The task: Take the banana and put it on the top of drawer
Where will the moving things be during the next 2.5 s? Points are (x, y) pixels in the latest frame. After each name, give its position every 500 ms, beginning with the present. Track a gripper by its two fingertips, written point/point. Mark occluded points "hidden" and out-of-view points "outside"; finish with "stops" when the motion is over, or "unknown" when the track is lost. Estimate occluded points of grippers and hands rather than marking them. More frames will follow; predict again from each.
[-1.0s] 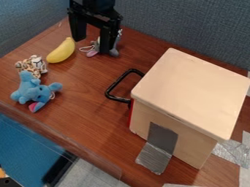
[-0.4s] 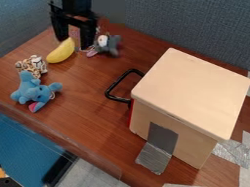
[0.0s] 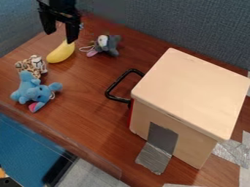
yellow toy banana: (62, 52) (62, 52) (62, 52) (62, 53) (84, 35) (126, 34)
black robot gripper: (51, 32)/(71, 42) (50, 42)/(70, 52) (49, 51)/(68, 61) (53, 55)/(66, 62) (77, 38)/(91, 45) (118, 38)/(134, 46)

